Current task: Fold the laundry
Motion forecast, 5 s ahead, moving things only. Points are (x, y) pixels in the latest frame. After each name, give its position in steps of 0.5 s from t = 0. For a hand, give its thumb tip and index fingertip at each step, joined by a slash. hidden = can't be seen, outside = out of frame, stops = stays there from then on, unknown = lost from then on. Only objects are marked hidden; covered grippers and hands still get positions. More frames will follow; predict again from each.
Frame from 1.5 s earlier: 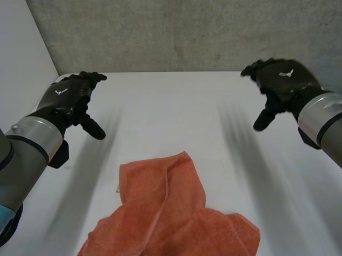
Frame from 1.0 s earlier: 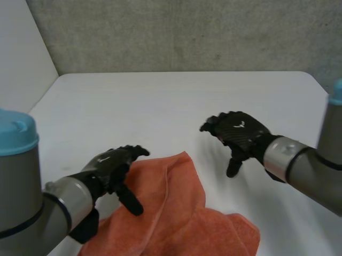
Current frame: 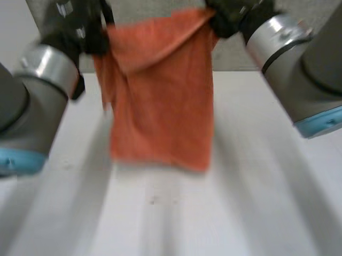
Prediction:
orange towel: (159, 88) (164, 106) (169, 123) (174, 141) (174, 141) (175, 140) (178, 142) (177, 142) (176, 142) (174, 141) (172, 139)
left hand: (106, 45)/(111, 27) (115, 95)/(122, 72) (124, 146)/(133, 118) (134, 196)/(143, 163) (136, 185)/(139, 163) (115, 163)/(117, 152) (87, 141)/(90, 130) (85, 137)/(88, 127) (86, 145)/(89, 133) (94, 175)/(95, 155) (73, 168)/(76, 155)
right hand: (215, 28)/(209, 12) (218, 69)/(212, 53) (221, 110)/(214, 94) (224, 150)/(216, 135) (225, 151)/(217, 135) (228, 150)/(221, 134) (247, 167)/(232, 131) (267, 189)/(255, 158) (269, 180)/(262, 163) (282, 146)/(279, 135) (292, 140)/(290, 130)

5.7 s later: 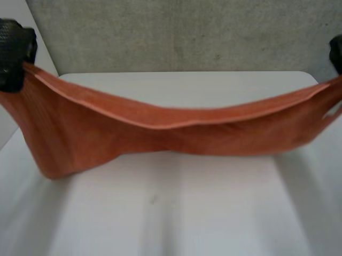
orange towel: (163, 126) (175, 86) (187, 45) (174, 120) (174, 134) (177, 141) (179, 144) (181, 146) (181, 146) (181, 146) (188, 146)
left hand: (19, 83)/(29, 64) (37, 72)/(45, 55) (55, 61)/(60, 47) (70, 138)/(75, 127) (54, 161)/(62, 147) (55, 154)/(65, 134) (70, 132)/(80, 105) (81, 117)/(92, 82) (82, 131)/(90, 89) (83, 145)/(88, 95) (84, 146)/(89, 97)
right hand: (341, 85)/(340, 72) (322, 71)/(319, 57) (302, 57)/(298, 43) (280, 141)/(275, 131) (297, 169)/(289, 158) (301, 165)/(291, 147) (289, 140)/(279, 111) (281, 125)/(271, 89) (290, 145)/(281, 121) (298, 165)/(292, 153) (308, 162)/(302, 150)

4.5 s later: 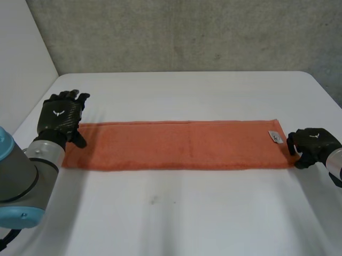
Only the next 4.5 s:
orange towel: (181, 146) (188, 146) (196, 147) (204, 147) (199, 149) (194, 150) (185, 151) (163, 147) (161, 152) (160, 158)
left hand: (83, 145)/(88, 95) (84, 146)/(89, 97) (84, 148)/(89, 98) (84, 149)/(90, 99) (109, 150)/(118, 100) (133, 150)/(147, 100) (144, 151)/(160, 100) (100, 152)/(107, 99) (116, 166)/(121, 118) (131, 181)/(135, 136)
right hand: (298, 165)/(292, 153) (308, 162)/(302, 150) (318, 158)/(313, 146) (328, 155)/(324, 143) (297, 162)/(289, 141) (266, 170)/(254, 138) (225, 174)/(210, 139) (145, 170)/(130, 152) (161, 169)/(148, 143) (176, 169)/(167, 135)

